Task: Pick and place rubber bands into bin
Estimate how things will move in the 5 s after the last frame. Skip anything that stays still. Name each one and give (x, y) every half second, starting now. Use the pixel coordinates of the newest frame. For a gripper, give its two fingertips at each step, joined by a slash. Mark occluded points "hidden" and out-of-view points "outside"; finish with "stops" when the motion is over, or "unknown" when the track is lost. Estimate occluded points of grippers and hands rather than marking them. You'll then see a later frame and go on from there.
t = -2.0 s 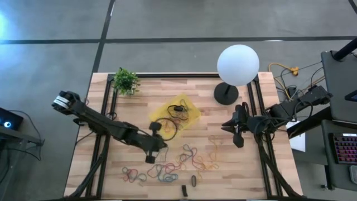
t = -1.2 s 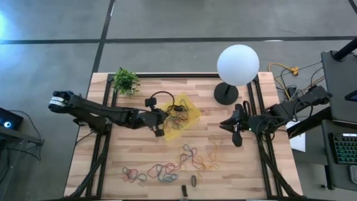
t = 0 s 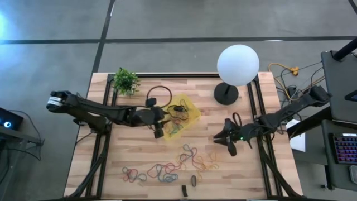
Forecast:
robot's right gripper: (213, 141)/(213, 138) (203, 161)/(203, 158) (202, 166)/(202, 163) (202, 162)/(202, 160) (201, 163)/(201, 160) (208, 166)/(207, 163) (210, 168)/(209, 165) (215, 166)/(214, 164) (217, 171)/(217, 168) (216, 169)/(216, 169) (219, 157)/(219, 157)

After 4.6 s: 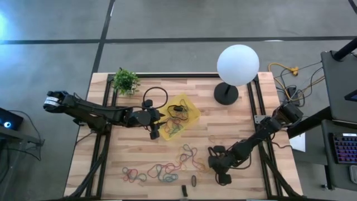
orange rubber band: (206, 165) (206, 165) (206, 165) (206, 165) (206, 165) (206, 165) (206, 164) (206, 163) (206, 155) (195, 139) (181, 121)
robot's right gripper: (216, 168)/(216, 168) (219, 157)/(219, 157) (216, 169)/(215, 167) (215, 171)/(215, 166) (215, 171)/(215, 168) (215, 168)/(215, 168) (216, 158)/(216, 158) (212, 152)/(212, 152) (211, 134)/(211, 134) (198, 113)/(198, 113) (187, 102)/(187, 102)

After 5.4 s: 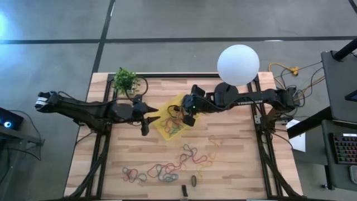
robot's right gripper: (184, 106)/(184, 106) (187, 121)/(188, 117) (207, 140)/(206, 135) (212, 143)/(212, 138) (211, 138)/(212, 132) (211, 139)/(212, 134) (212, 149)/(212, 144) (217, 149)/(217, 145) (219, 149)/(219, 147) (219, 151)/(219, 150) (211, 143)/(211, 143)

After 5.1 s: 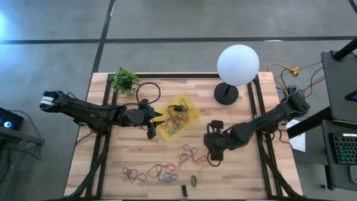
light orange rubber band: (209, 147) (195, 128) (186, 110) (181, 114) stops
robot's left gripper: (163, 115)/(164, 120) (163, 115)/(164, 120) (164, 117)/(165, 123) (164, 117)/(165, 123) (164, 118)/(165, 123) (161, 134)/(161, 140) (151, 156)/(150, 162) (157, 163)/(156, 169) (161, 162)/(160, 167) (168, 161)/(167, 167) (170, 165)/(168, 171)
robot's right gripper: (208, 140)/(208, 140) (194, 115)/(194, 115) (187, 99)/(187, 99) (185, 105)/(185, 104) (182, 111)/(184, 106) (192, 128)/(192, 121) (211, 139)/(211, 134) (224, 138)/(225, 134) stops

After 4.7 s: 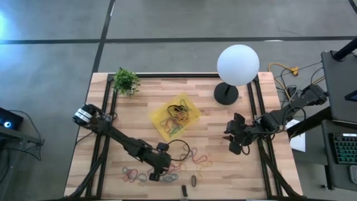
red rubber band: (157, 170) (157, 170) (157, 170) (157, 170) (157, 170) (158, 170) (163, 164) (168, 149) (169, 128) (172, 120) (173, 121)
grey-blue rubber band: (161, 173) (161, 173) (161, 173) (161, 173) (161, 173) (162, 172) (168, 168) (172, 157) (175, 146) stops
robot's left gripper: (169, 165)/(168, 170) (170, 165)/(168, 171) (172, 168)/(171, 171) (170, 167)/(169, 170) (169, 166)/(168, 168) (170, 165)/(170, 165) (174, 161)/(174, 161) (178, 144)/(178, 144) (177, 120)/(177, 120) (173, 113)/(173, 113) (168, 114)/(168, 116)
robot's right gripper: (223, 138)/(224, 134) (223, 137)/(224, 134) (223, 137)/(224, 134) (223, 137)/(224, 134) (223, 137)/(224, 134) (223, 137)/(224, 134) (223, 136)/(224, 134) (223, 134)/(224, 132) (223, 135)/(223, 132) (221, 134)/(222, 132) (217, 132)/(218, 130)

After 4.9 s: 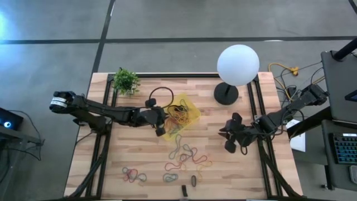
tangled red and grey rubber bands: (134, 175) (134, 175) (134, 175) (134, 175) (134, 175) (134, 175) (134, 175) (134, 175) (137, 171) (140, 168) (143, 165)
robot's left gripper: (169, 114)/(169, 115) (164, 129)/(163, 133) (142, 149)/(141, 153) (134, 161)/(134, 165) (133, 168)/(132, 172) (133, 169)/(133, 173) (130, 168)/(129, 172) (129, 161)/(128, 165) (136, 151)/(137, 155) (143, 143)/(144, 146) (146, 151)/(147, 154)

